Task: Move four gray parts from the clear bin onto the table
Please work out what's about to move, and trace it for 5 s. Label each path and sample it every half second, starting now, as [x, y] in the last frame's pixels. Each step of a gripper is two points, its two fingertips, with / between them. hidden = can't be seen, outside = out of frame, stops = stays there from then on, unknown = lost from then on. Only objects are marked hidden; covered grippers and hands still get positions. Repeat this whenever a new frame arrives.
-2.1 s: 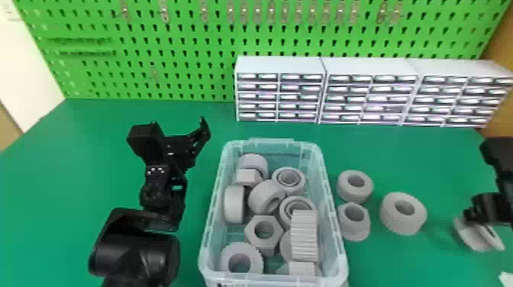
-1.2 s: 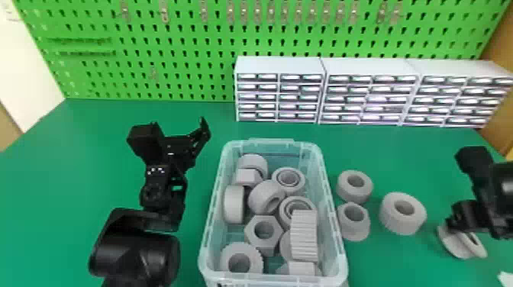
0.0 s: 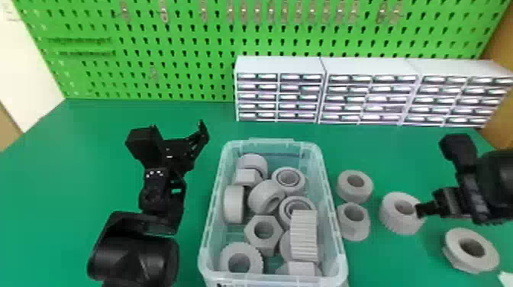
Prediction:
robot's left gripper: [160, 125]/[202, 121] [160, 127]/[202, 123] [160, 127]/[202, 123] [160, 126]/[202, 122] [161, 125]/[203, 121] [163, 126]/[205, 122] [159, 130]/[202, 126] [161, 129]/[203, 125] [160, 127]/[203, 124] [161, 119]/[204, 118] [164, 114]/[207, 112]
robot's right gripper: [420, 214]/[448, 213] [407, 194]/[434, 195] [388, 153]/[412, 154] [375, 114]/[398, 112] [375, 97]/[400, 92] [399, 105]/[428, 102] [435, 113]/[468, 113] [453, 116]/[487, 116] [468, 116]/[504, 117] [479, 117]/outside [455, 109]/[490, 109]

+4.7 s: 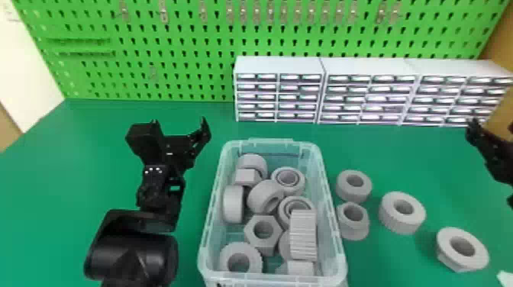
robot's left gripper: [162, 120]/[205, 118] [166, 114]/[209, 113] [168, 117]/[211, 116] [171, 118]/[213, 118] [170, 120]/[212, 119] [171, 120]/[213, 120] [172, 119]/[214, 119] [176, 121]/[218, 121] [173, 122]/[215, 121] [162, 119]/[205, 119] [152, 120]/[195, 119]
robot's right gripper: [477, 116]/outside [435, 104]/[467, 103] [406, 104]/[436, 102] [407, 108]/[436, 106] [408, 117]/[437, 115] [409, 120]/[439, 119] [408, 120]/[438, 118] [403, 121]/[432, 118] [399, 121]/[428, 119] stops

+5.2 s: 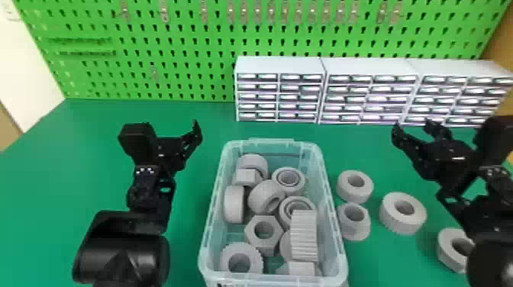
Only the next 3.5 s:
robot's right gripper: [398, 122]/[427, 120] [398, 124]/[427, 122] [395, 120]/[423, 117] [392, 123]/[420, 121] [392, 125]/[419, 123] [389, 124]/[416, 121] [388, 123]/[415, 121] [390, 128]/[417, 126]

